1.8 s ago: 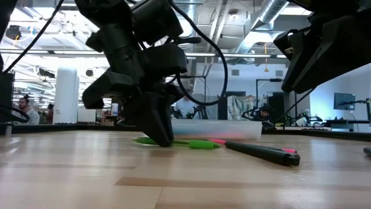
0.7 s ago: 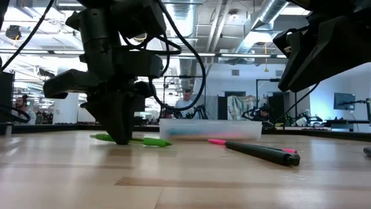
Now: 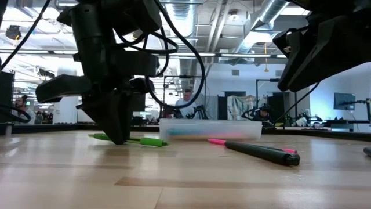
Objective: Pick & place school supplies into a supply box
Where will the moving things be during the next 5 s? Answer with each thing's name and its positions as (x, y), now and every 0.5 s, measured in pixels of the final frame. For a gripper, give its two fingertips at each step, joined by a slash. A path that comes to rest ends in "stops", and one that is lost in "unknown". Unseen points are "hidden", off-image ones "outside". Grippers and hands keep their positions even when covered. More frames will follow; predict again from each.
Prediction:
green pen: (129, 139) (125, 140) (139, 127) (154, 113) (176, 103) (196, 104) hidden hidden hidden hidden hidden
robot's left gripper: (115, 149)/(110, 152) (111, 149)/(108, 150) (114, 139)/(111, 140) (130, 122)/(127, 123) (174, 105)/(174, 106) (196, 106)/(196, 107) (192, 114)/(192, 115) (193, 110)/(193, 113) (191, 78)/(187, 79) (159, 75)/(154, 76) (137, 63)/(132, 63)
robot's right gripper: (291, 89)/(283, 89) (281, 91)/(274, 90) (281, 91)/(275, 90) (281, 91)/(275, 90) (282, 91)/(275, 91) (283, 93)/(276, 92) (285, 96)/(279, 95) (285, 96)/(279, 95) (286, 97)/(280, 96) (280, 96)/(274, 95) (252, 98)/(250, 99)

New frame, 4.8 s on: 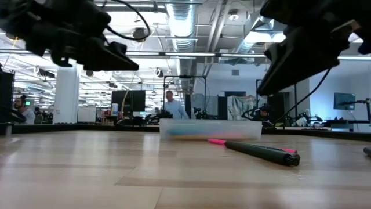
black pen: (369, 152) (369, 152) (369, 152) (369, 152) (369, 152) (369, 152) (368, 155) (362, 158) (354, 153) stops
robot's right gripper: (263, 93)/(259, 93) (245, 124)/(245, 123) (234, 120)/(236, 121) (283, 144)/(279, 143) (345, 126)/(332, 125) outside outside outside outside (370, 161)/(365, 160) outside/(364, 160)

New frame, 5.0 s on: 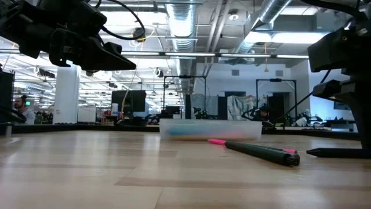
black pen: (355, 153) (348, 149) (319, 125) (264, 121) (217, 118) hidden hidden hidden hidden hidden hidden
robot's right gripper: outside/(364, 160) (364, 160)/(362, 159) (313, 121)/(312, 121) (218, 91)/(218, 91) (217, 120)/(217, 119) (217, 120)/(217, 118) (218, 110)/(218, 108) (229, 99)/(230, 99) (246, 132)/(247, 130) (240, 135)/(242, 133) (239, 135)/(241, 134)

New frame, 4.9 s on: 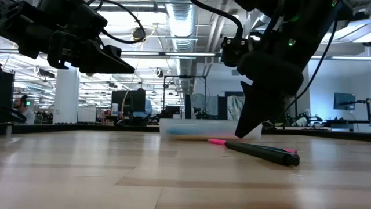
black pen with white logo: (262, 153) (235, 160) (238, 164) (239, 165) (239, 165) (239, 165) (239, 165) (241, 165) (252, 166) (262, 164) (256, 160)
pink pencil: (252, 146) (247, 145) (244, 145) stops
dark green crayon: (268, 149) (279, 147) (281, 147) (284, 147) (288, 146) (294, 145) stops
robot's left gripper: (135, 70)/(129, 70) (134, 70)/(129, 70) (132, 68)/(125, 68) (130, 23)/(118, 19) (195, 68)/(183, 68) (204, 86)/(183, 85) (221, 113)/(194, 115) (233, 154)/(207, 158) (230, 168)/(212, 175) (224, 174)/(214, 182) (206, 184)/(203, 186)
robot's right gripper: (239, 135)/(241, 134) (242, 151)/(244, 148) (246, 148)/(247, 146) (260, 146)/(259, 142) (272, 147)/(271, 142) (287, 143)/(286, 138) stops

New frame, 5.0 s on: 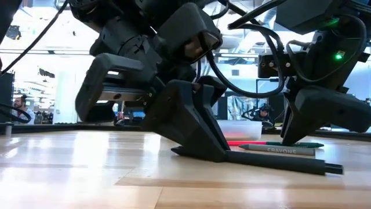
black pen with white logo: (256, 160) (249, 157) (229, 154) (215, 149) (204, 144) (196, 135) (197, 110) (200, 103) (204, 108) (206, 112) hidden
robot's left gripper: (206, 184)/(203, 186) (201, 184)/(198, 186) (187, 172)/(184, 174) (184, 168)/(182, 169) (180, 148)/(179, 149) (184, 135)/(183, 137) (190, 107)/(190, 108) (191, 106)/(191, 107) (196, 112)/(196, 113) (202, 112)/(203, 113) (202, 111)/(203, 113)

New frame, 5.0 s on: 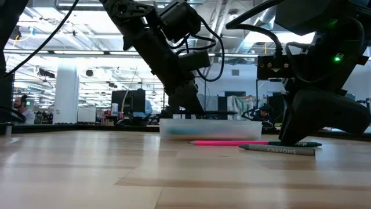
robot's left gripper: (202, 111)/(203, 113) (202, 106)/(204, 112) (206, 107)/(205, 112) (186, 78)/(184, 80) (154, 47)/(149, 46) (149, 54)/(143, 54) (144, 48)/(137, 49) (147, 46)/(141, 47) (148, 49)/(143, 50) stops
robot's right gripper: (284, 145)/(283, 140) (284, 145)/(283, 139) (284, 145)/(283, 139) (285, 145)/(283, 140) (266, 136)/(265, 130) (256, 134)/(255, 128) (252, 132)/(246, 126) (253, 133)/(249, 127) (265, 128)/(263, 127) (275, 135)/(272, 134) (273, 144)/(270, 142)

